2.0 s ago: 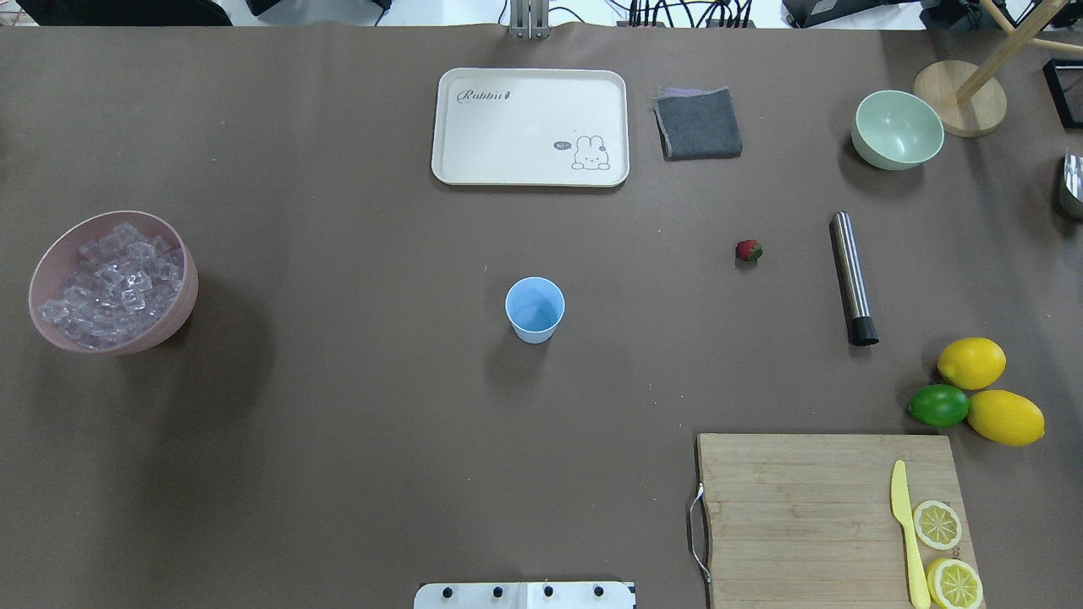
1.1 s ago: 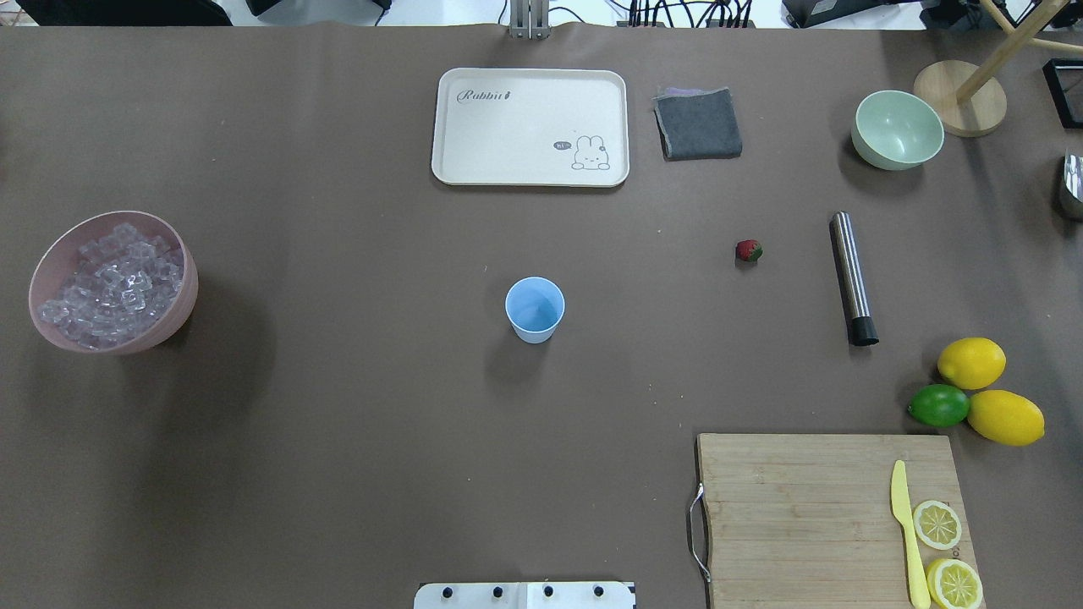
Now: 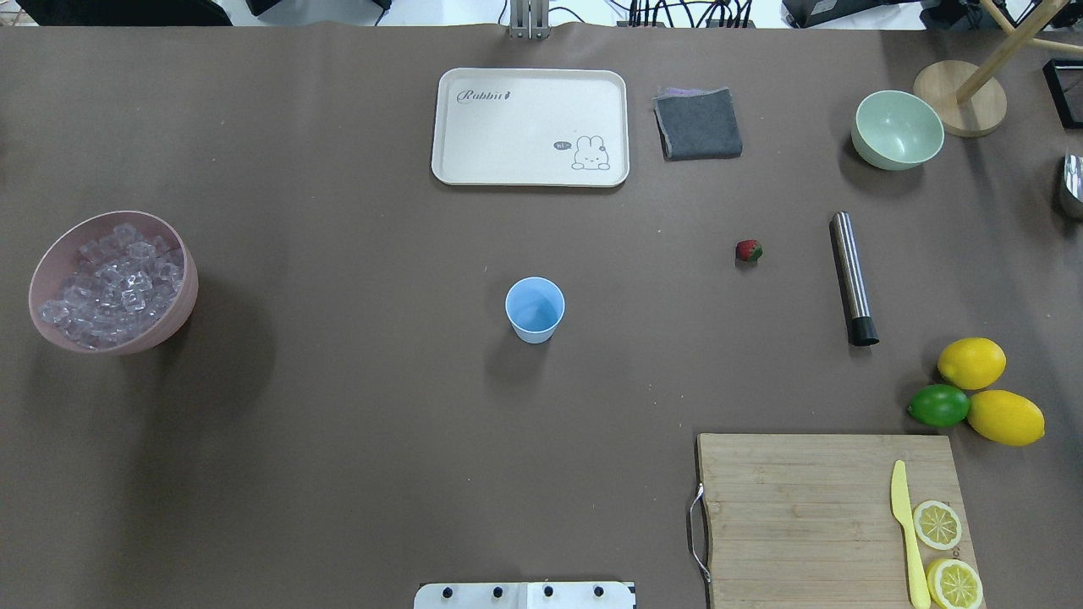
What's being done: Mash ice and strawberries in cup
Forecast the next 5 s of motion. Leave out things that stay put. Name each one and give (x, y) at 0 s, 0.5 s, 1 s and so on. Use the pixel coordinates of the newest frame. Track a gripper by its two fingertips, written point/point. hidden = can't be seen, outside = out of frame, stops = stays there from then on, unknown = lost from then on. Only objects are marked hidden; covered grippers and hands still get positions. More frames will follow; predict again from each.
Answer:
robot's left gripper: outside outside outside outside outside outside outside outside outside/(61, 232) (46, 237)/(116, 252) (62, 252)/(127, 268)

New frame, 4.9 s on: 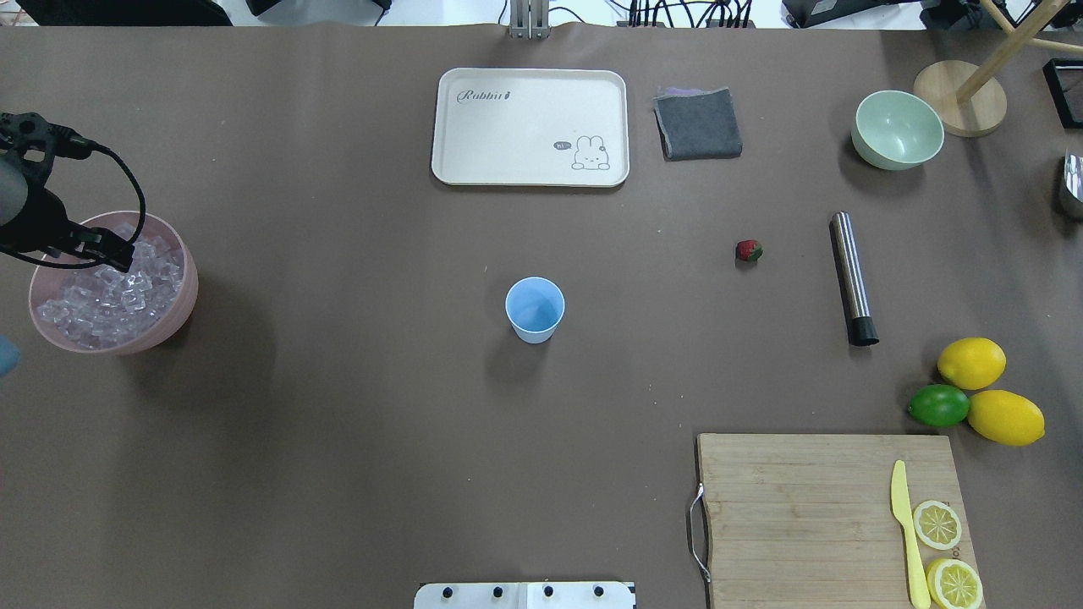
clear ice cube: (115, 283) (115, 283) (115, 283) (115, 283) (115, 283) (115, 283) (115, 283) (114, 283) (109, 283) (113, 252) (119, 216)
robot's left gripper: (60, 250)/(127, 266) (68, 256)/(120, 270) (64, 250)/(130, 269) (66, 251)/(131, 269) (67, 250)/(132, 269) (71, 258)/(134, 277) (75, 264)/(127, 280) (86, 271)/(123, 283) (91, 275)/(120, 284) (89, 276)/(109, 283) (56, 224)/(77, 233)

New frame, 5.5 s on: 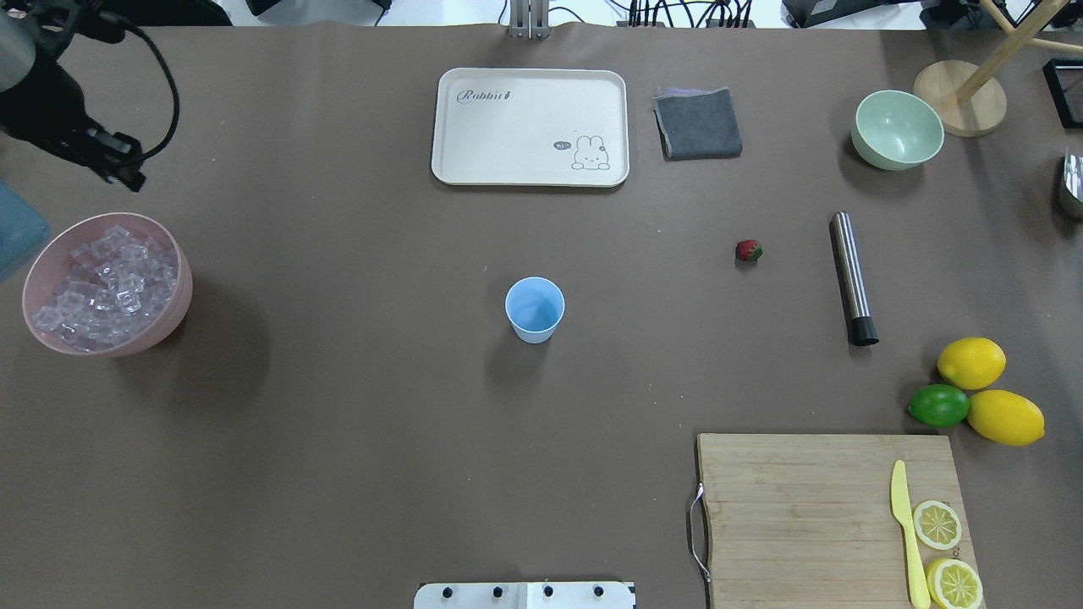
clear ice cube: (124, 183) (316, 210) (404, 242) (490, 278) (536, 308) stops
robot's left gripper: (119, 182)/(139, 189) (331, 213)/(349, 215) (443, 261)/(462, 261) (501, 282)/(520, 283) (532, 311)/(551, 312) (526, 301)/(545, 301) (512, 294)/(568, 292) (412, 252)/(484, 250) (188, 165)/(267, 173) (81, 188)/(160, 199) (81, 229)/(148, 239)

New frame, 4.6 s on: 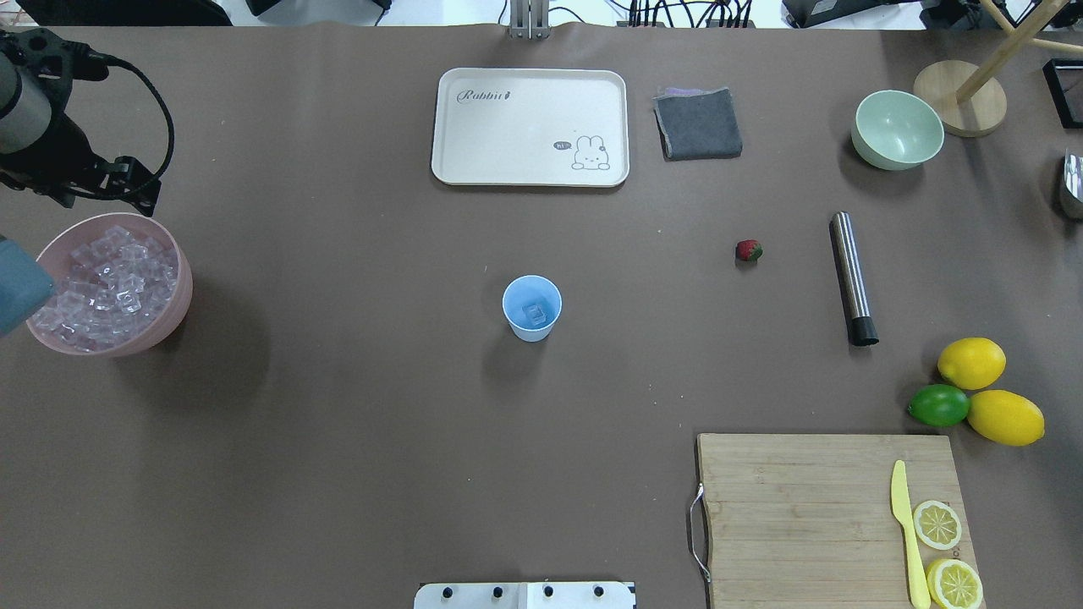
clear ice cube: (127, 299) (127, 299) (127, 299) (127, 299) (127, 299) (127, 299) (127, 299) (112, 286) (79, 261) (117, 234) (214, 205)
robot's left gripper: (77, 199)/(152, 209) (88, 240)/(153, 250) (106, 266)/(157, 275) (101, 273)/(150, 283) (102, 277)/(146, 286) (107, 278)/(146, 286) (116, 279)/(146, 285) (123, 284)/(142, 288) (76, 256)/(96, 261) (97, 214)/(117, 219) (235, 199)/(254, 199)
robot's right gripper: outside outside outside outside outside outside outside outside outside (1081, 243)/outside (1080, 244)/outside

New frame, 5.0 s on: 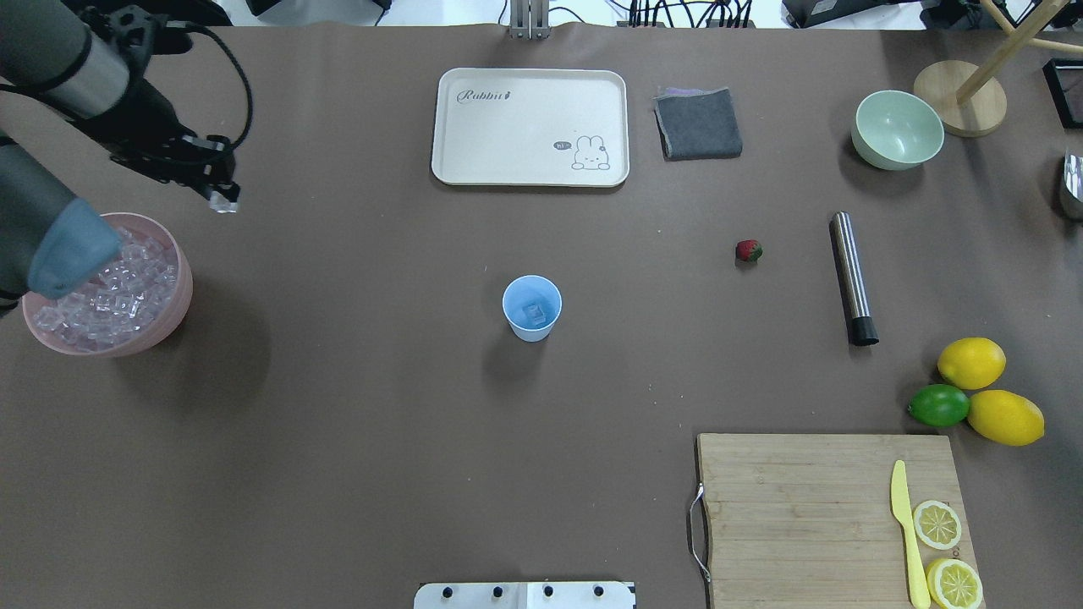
clear ice cube: (222, 203) (381, 246) (459, 268) (516, 283) (531, 289) (525, 313) stops
robot's left gripper: (251, 201)/(269, 201) (399, 242)/(417, 240) (497, 283)/(516, 281) (523, 286)/(542, 283) (521, 286)/(542, 283) (492, 277)/(554, 266) (347, 206)/(418, 191) (122, 155)/(201, 159) (10, 207)/(87, 226) outside/(28, 264) (0, 229)/(49, 270)

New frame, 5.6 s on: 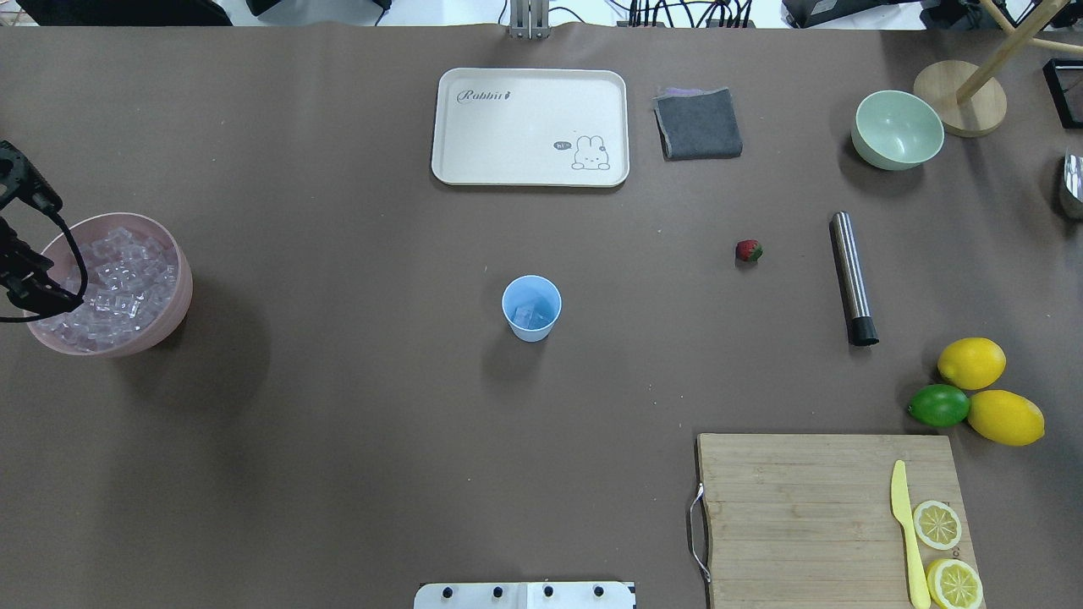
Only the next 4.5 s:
clear ice cube: (47, 318) (47, 318) (47, 318) (47, 321) (47, 321) (45, 318) (44, 264) (91, 201) (292, 234) (437, 259)
robot's left gripper: (46, 267)/(74, 303) (44, 292)/(65, 327) (42, 298)/(60, 331) (43, 300)/(60, 331) (46, 305)/(58, 328) (49, 304)/(55, 316) (32, 220)/(40, 232) (140, 179)/(152, 188) (364, 225)/(378, 227) (487, 287)/(502, 287)

